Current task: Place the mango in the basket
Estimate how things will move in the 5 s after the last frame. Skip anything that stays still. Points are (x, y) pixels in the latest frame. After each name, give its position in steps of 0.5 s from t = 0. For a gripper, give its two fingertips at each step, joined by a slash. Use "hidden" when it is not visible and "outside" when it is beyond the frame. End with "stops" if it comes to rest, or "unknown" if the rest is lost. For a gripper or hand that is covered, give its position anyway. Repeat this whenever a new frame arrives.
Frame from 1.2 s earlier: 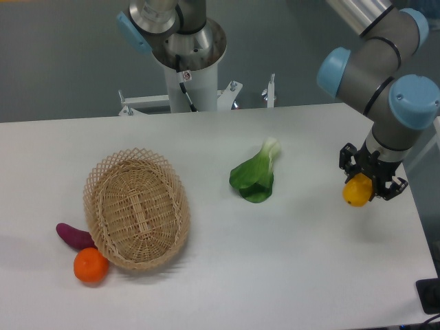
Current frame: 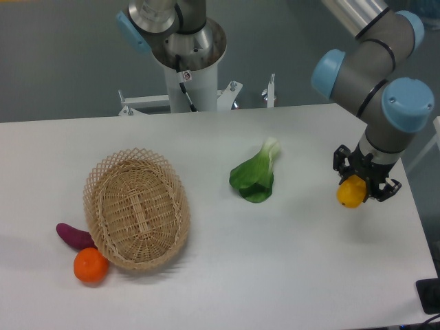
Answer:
yellow mango: (353, 190) (335, 196) (313, 209) (272, 224) (224, 228) (184, 219) (161, 212) (151, 214) (148, 218) stops
gripper: (362, 196)/(346, 185) (342, 203)/(327, 192) (321, 214)/(307, 205) (285, 234)/(270, 226) (230, 240)/(216, 232) (186, 227)/(173, 217) (160, 222)/(149, 211) (153, 225)/(136, 208) (157, 228)/(132, 204) (211, 233)/(178, 213) (283, 228)/(247, 209)

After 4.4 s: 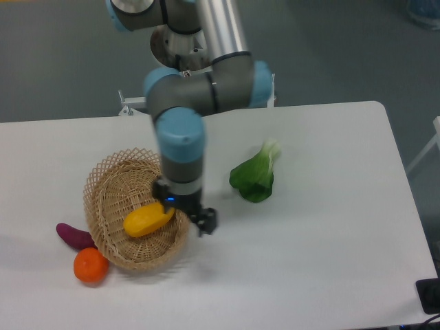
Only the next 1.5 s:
gripper: (201, 232)/(169, 211) (279, 230)/(242, 212) (330, 210)/(295, 189) (356, 203)/(321, 180)

